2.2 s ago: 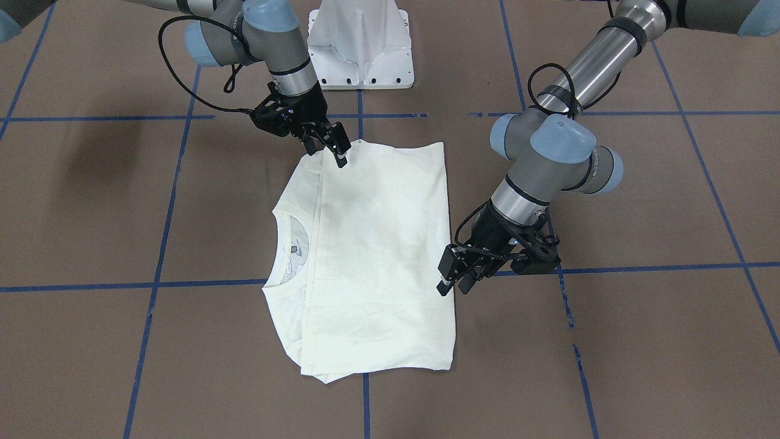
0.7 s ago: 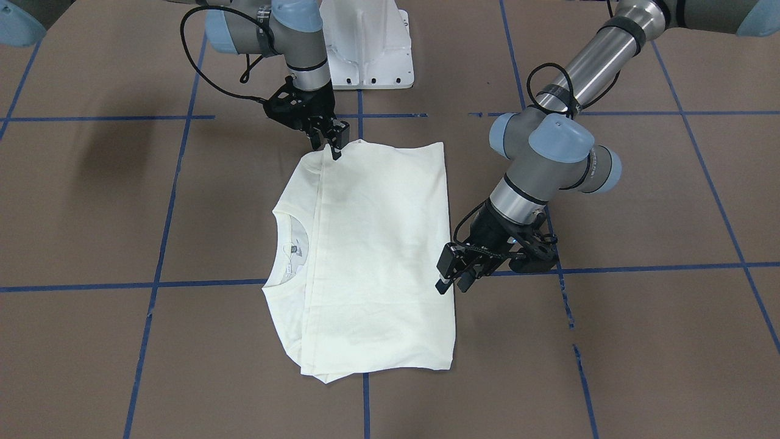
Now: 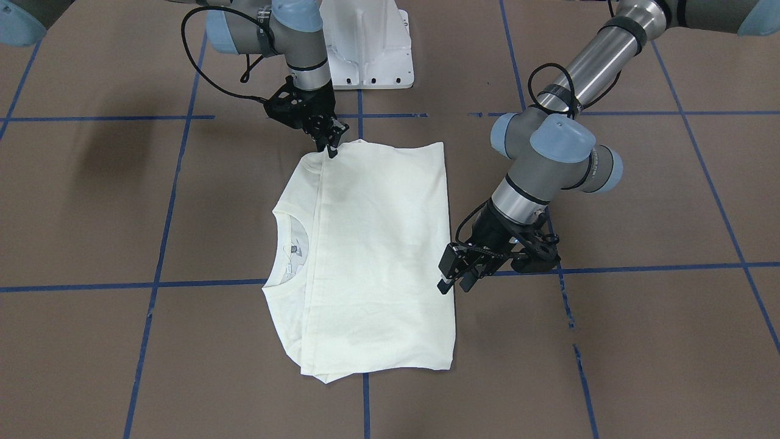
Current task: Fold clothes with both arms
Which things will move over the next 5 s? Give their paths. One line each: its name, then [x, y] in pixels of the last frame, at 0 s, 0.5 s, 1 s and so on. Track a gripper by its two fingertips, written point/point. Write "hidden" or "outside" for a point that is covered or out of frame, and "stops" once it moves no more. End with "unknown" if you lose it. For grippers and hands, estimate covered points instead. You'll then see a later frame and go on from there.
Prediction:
white t-shirt: [366, 260] [366, 260] [365, 259] [362, 255] [359, 251] [358, 249] [358, 249] [357, 248] [347, 216] [340, 194] [344, 216]
robot's left gripper: [463, 290]/[442, 291] [463, 290]/[442, 291] [461, 287]/[440, 288] [435, 214]/[416, 215] [426, 155]/[406, 157] [426, 146]/[407, 151] [428, 144]/[410, 149] [417, 143]/[414, 144] [405, 109]/[405, 109] [398, 87]/[397, 87] [410, 150]/[409, 150]
robot's right gripper: [335, 158]/[322, 152] [329, 155]/[329, 155] [326, 151]/[326, 151] [314, 145]/[313, 145] [310, 142]/[310, 142] [310, 141]/[310, 141] [310, 141]/[309, 140] [309, 141]/[308, 141] [297, 111]/[297, 111] [286, 97]/[286, 97] [289, 158]/[289, 158]

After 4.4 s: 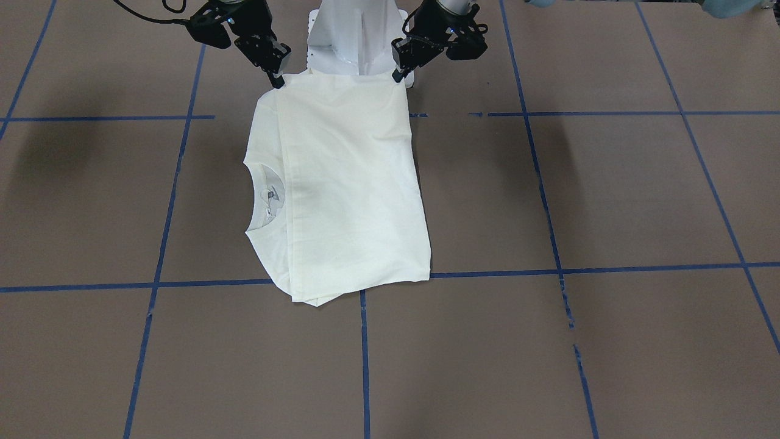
white t-shirt: [339, 189] [343, 210] [347, 231] [348, 243] [349, 248] [350, 250] [351, 252] [350, 252] [349, 252] [348, 249] [348, 242]
robot's left gripper: [396, 84]/[396, 84] [406, 130]/[406, 130] [419, 208]/[418, 208] [422, 255]/[421, 255] [423, 272]/[422, 272] [422, 275]/[416, 276] [448, 254]/[426, 257] [434, 245]/[433, 245] [417, 232]/[417, 232] [398, 211]/[398, 211] [389, 190]/[389, 190]
robot's right gripper: [282, 90]/[281, 90] [291, 140]/[291, 140] [289, 216]/[289, 215] [294, 263]/[294, 262] [287, 280]/[283, 279] [287, 280]/[285, 279] [301, 273]/[301, 273] [310, 270]/[310, 269] [314, 265]/[314, 265] stops

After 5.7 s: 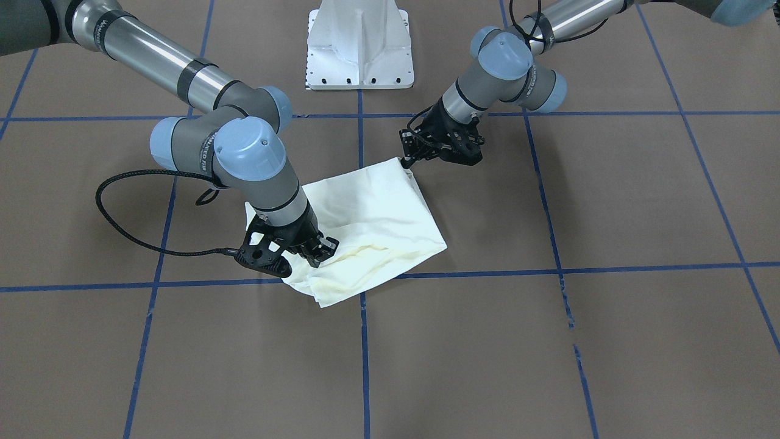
robot's left gripper: [403, 168]/[403, 168] [410, 174]/[409, 174] [395, 180]/[395, 180] [409, 205]/[408, 205] [439, 206]/[438, 206] [431, 194]/[430, 194] [393, 184]/[393, 184] [394, 174]/[393, 174] [403, 173]/[403, 173] [428, 165]/[427, 165] [470, 166]/[470, 166]
robot's right gripper: [317, 265]/[317, 265] [309, 271]/[309, 271] [295, 276]/[294, 276] [289, 275]/[289, 275] [290, 272]/[290, 272] [273, 271]/[272, 271] [262, 271]/[262, 270] [261, 270]/[261, 270] [261, 270]/[261, 270] [259, 270]/[259, 270] [181, 277]/[180, 277]

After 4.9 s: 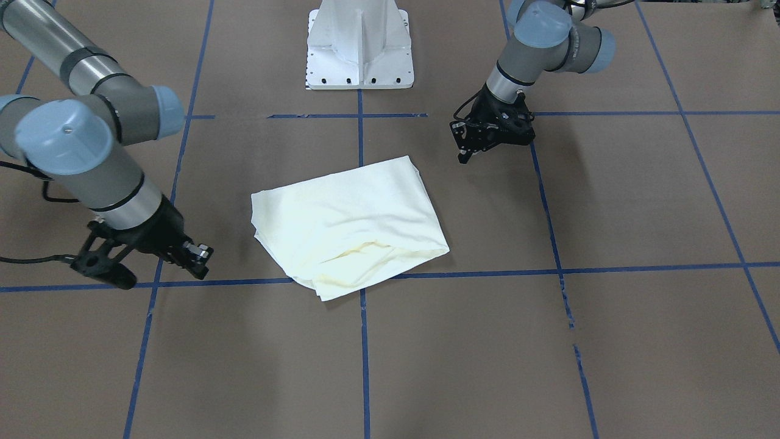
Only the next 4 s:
robot's left gripper: [461, 163]/[460, 163] [539, 181]/[538, 181] [671, 186]/[667, 185] outside/[765, 160] outside/[779, 125] outside/[772, 135] outside/[773, 143] outside/[774, 135] outside/[774, 135]
robot's right gripper: [203, 275]/[203, 275] [32, 279]/[32, 279] outside outside outside outside outside outside outside

